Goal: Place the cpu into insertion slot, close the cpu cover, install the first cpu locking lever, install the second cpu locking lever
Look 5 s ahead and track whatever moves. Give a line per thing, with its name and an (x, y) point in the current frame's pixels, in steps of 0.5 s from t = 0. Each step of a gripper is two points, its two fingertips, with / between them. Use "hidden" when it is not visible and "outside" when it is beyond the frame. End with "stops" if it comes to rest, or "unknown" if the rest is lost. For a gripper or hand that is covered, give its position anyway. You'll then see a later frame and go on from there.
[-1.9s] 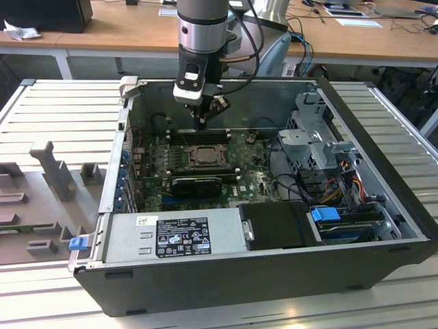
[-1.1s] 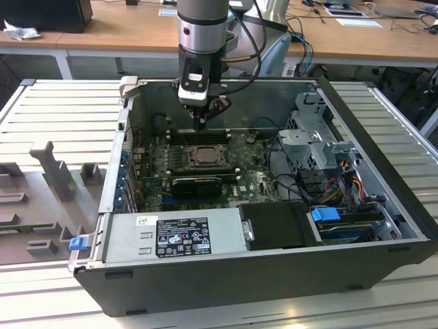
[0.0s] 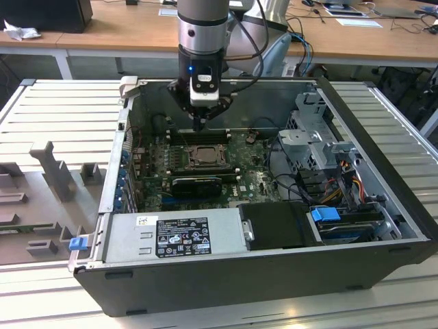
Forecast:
gripper: (199, 138)/(199, 138) (199, 138)/(199, 138) (199, 138)/(199, 138) (199, 138)/(199, 138) (199, 138)/(199, 138) (199, 138)/(199, 138) (199, 139)/(198, 139) (194, 139)/(194, 139) (188, 141)/(188, 141) (183, 142)/(183, 142) (174, 144)/(174, 144)

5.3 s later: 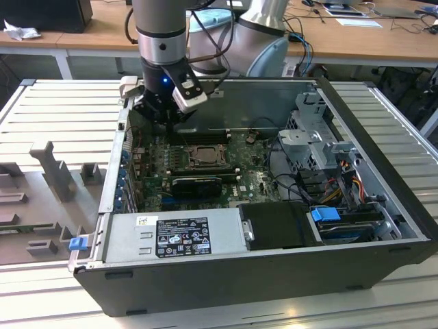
metal cpu locking lever: (184, 140) (184, 140) (184, 140) (185, 139) (187, 138) (195, 138) (202, 139) stops
gripper: (171, 145)/(171, 145) (170, 141)/(170, 141) (172, 138)/(172, 138) (176, 138)/(175, 138) (179, 137)/(179, 138) (190, 137)/(190, 137) (199, 136)/(199, 136) (200, 138)/(200, 138) (202, 140)/(202, 140) (206, 142)/(206, 142) (209, 142)/(208, 142)

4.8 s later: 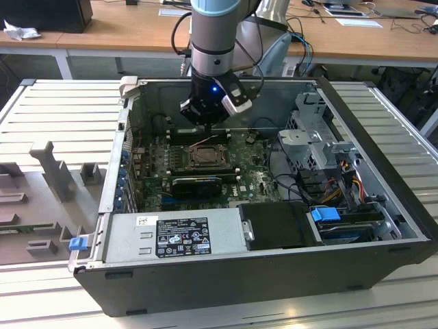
gripper: (208, 142)/(207, 142) (209, 142)/(209, 142) (210, 144)/(210, 144) (211, 145)/(211, 145) (211, 146)/(211, 146) (212, 146)/(212, 146) (213, 147)/(212, 147) (213, 148)/(212, 148) stops

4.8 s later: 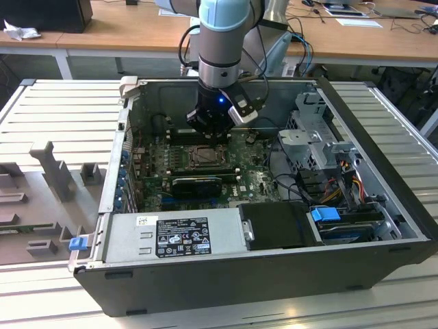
gripper: (213, 151)/(213, 151) (213, 150)/(213, 150) (213, 147)/(213, 147) (214, 145)/(213, 145) (214, 146)/(213, 146) (214, 146)/(214, 146) (214, 147)/(214, 147) (215, 143)/(214, 143) (215, 139)/(215, 139) (216, 145)/(216, 145) (217, 151)/(216, 151)

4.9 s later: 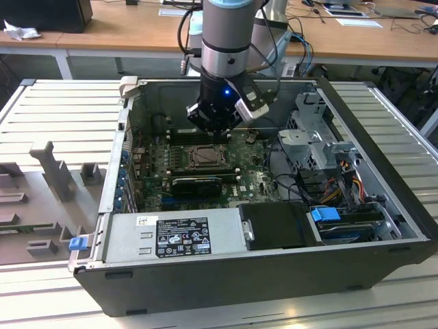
metal cpu locking lever: (206, 158) (206, 158) (206, 158) (206, 159) (206, 159) (206, 161) (205, 163) (205, 164) stops
gripper: (217, 150)/(216, 150) (217, 154)/(216, 154) (218, 162)/(218, 162) (216, 168)/(216, 168) (206, 168)/(206, 168) (201, 172)/(201, 172) (198, 175)/(198, 175) (193, 176)/(193, 176) stops

